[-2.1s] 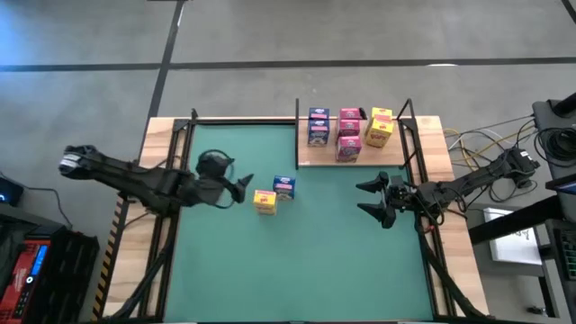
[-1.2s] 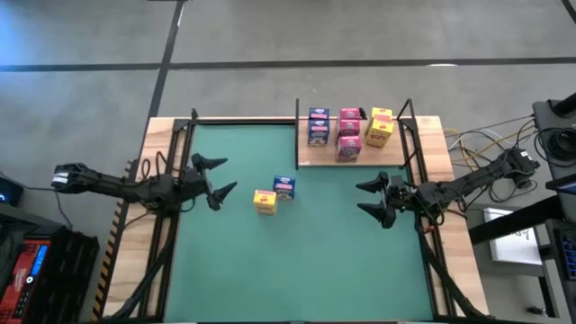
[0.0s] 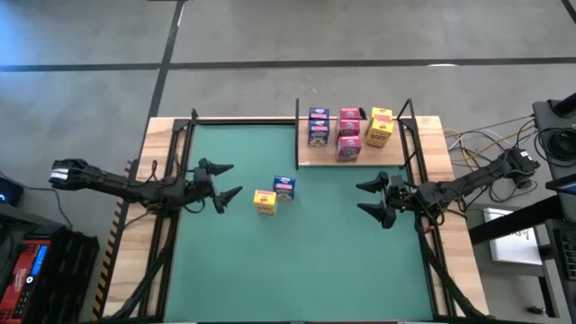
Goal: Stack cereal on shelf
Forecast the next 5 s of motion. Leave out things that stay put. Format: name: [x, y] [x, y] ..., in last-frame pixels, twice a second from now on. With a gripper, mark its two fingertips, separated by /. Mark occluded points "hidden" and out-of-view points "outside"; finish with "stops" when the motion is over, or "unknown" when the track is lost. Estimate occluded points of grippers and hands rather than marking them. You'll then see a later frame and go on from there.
robot's left gripper: [233, 166]/[242, 186] [234, 166]/[243, 186] [229, 157]/[235, 176] [226, 155]/[232, 173] [216, 149]/[219, 167] [206, 144]/[207, 161] [220, 156]/[226, 174] [222, 163]/[229, 182] stops
robot's right gripper: [357, 205]/[356, 187] [357, 205]/[356, 187] [357, 205]/[356, 187] [357, 205]/[356, 187] [360, 205]/[356, 187] [355, 200]/[355, 183] [349, 195]/[355, 180] [348, 188]/[363, 180] [337, 189]/[356, 185] [326, 191]/[347, 189] [311, 190]/[333, 191]

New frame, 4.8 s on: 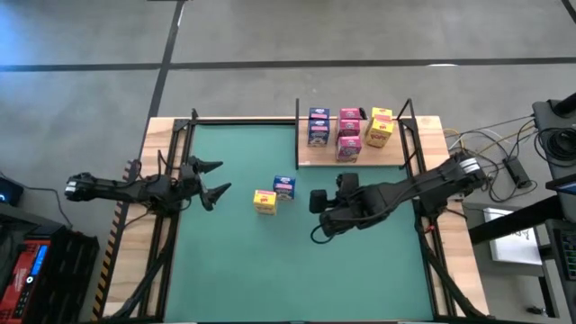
robot's right gripper: [317, 193]/[339, 193] [298, 186]/[320, 189] [278, 186]/[301, 188] [274, 185]/[296, 188] [274, 186]/[296, 189] [273, 185]/[296, 188] [273, 184]/[295, 188] [271, 184]/[292, 187] [275, 185]/[296, 188] [277, 185]/[294, 187] [283, 184]/[300, 186]

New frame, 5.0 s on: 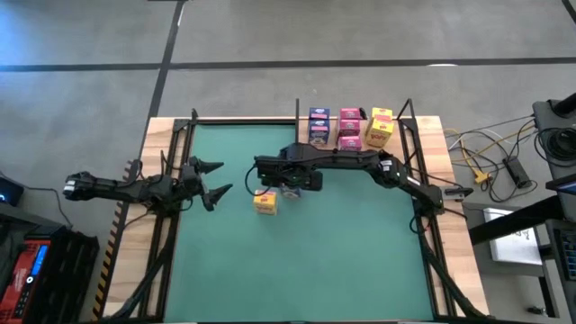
blue cereal box: [291, 184] [301, 180] [307, 169] [319, 159] [320, 156] stops
robot's right gripper: [283, 184]/[300, 186] [293, 180]/[310, 182] [298, 169]/[316, 171] [312, 157]/[329, 160] [314, 152]/[330, 155] [313, 147]/[329, 151] [314, 147]/[330, 150] [312, 145]/[331, 149] [311, 145]/[331, 149] [312, 147]/[333, 148] [314, 146]/[336, 148]

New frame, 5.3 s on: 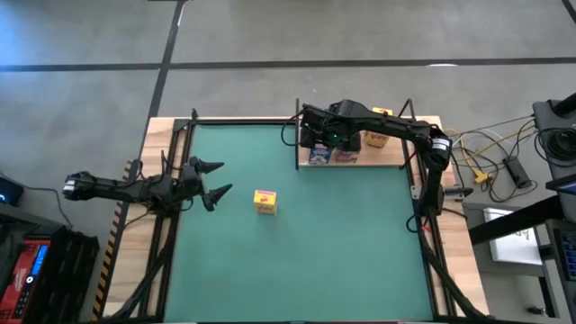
robot's right gripper: [314, 146]/[337, 148] [313, 144]/[336, 147] [314, 148]/[337, 150] [314, 146]/[337, 149] [312, 155]/[336, 159] [280, 192]/[304, 194] [259, 199]/[280, 200] [255, 203]/[276, 201] [252, 205]/[272, 202] [260, 211]/[277, 199] [268, 210]/[276, 188]

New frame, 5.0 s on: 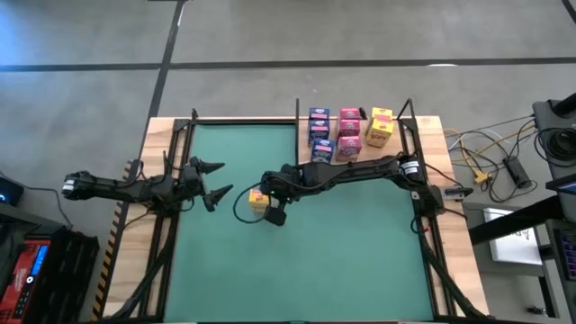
yellow cereal box: [260, 201] [260, 201] [263, 201] [280, 201] [297, 199] [314, 196] [331, 193] [347, 190] [357, 188] hidden hidden
robot's right gripper: [268, 210]/[276, 188] [259, 211]/[266, 189] [257, 204]/[266, 186] [269, 203]/[275, 192] [291, 200]/[298, 194] [305, 193]/[313, 189] [324, 190]/[333, 188] [341, 186]/[349, 187] [359, 184]/[367, 185] [374, 184]/[382, 187] [375, 183]/[386, 186]

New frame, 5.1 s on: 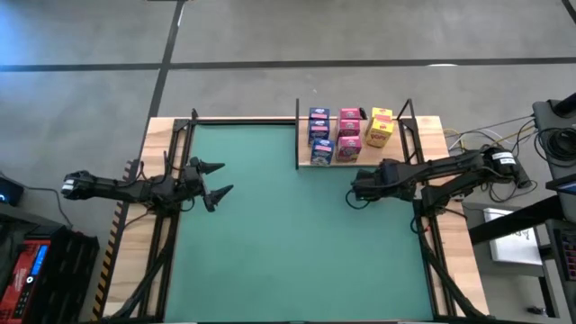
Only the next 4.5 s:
robot's right gripper: [374, 183]/[387, 187] [365, 188]/[387, 189] [378, 195]/[400, 186] [382, 194]/[399, 178] [375, 187]/[391, 171] [375, 186]/[391, 170] [374, 184]/[390, 169] [376, 185]/[391, 170] [378, 186]/[393, 169] [373, 184]/[388, 170]

